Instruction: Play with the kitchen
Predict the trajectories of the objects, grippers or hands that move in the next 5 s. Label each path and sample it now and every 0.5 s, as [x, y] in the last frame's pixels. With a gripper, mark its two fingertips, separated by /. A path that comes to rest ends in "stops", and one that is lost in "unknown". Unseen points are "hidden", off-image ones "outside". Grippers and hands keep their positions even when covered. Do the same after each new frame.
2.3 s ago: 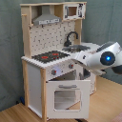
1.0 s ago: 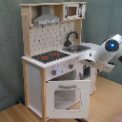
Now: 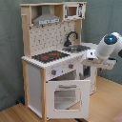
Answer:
gripper: [87, 67]/[99, 70] [87, 68]/[98, 69] [85, 69]/[96, 71] [84, 71]/[94, 72] [82, 73]/[92, 73] [80, 73]/[90, 74] [84, 74]/[84, 74] [82, 76]/[82, 76] [81, 79]/[81, 79] [80, 80]/[80, 80] [79, 83]/[79, 83]

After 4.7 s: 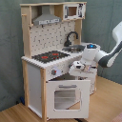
white toy oven door with window: [68, 100] [68, 100] [68, 100] [68, 100] [68, 100] [68, 101] [69, 102] [69, 103] [68, 104] [68, 105] [67, 106]
gripper: [80, 81]/[80, 81] [79, 83]/[79, 83] [78, 85]/[78, 85] [77, 86]/[77, 86] [75, 87]/[75, 87] [76, 89]/[76, 89] [76, 91]/[76, 91] [76, 91]/[76, 91] [77, 93]/[77, 93] [75, 95]/[75, 95] [73, 96]/[73, 96]

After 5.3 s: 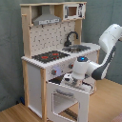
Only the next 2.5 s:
white toy oven door with window: [67, 107] [64, 109] [63, 110] stops
gripper: [72, 97]/[72, 97] [69, 98]/[69, 98] [70, 96]/[70, 96] [73, 94]/[73, 94] [77, 92]/[77, 92] [75, 89]/[82, 91]

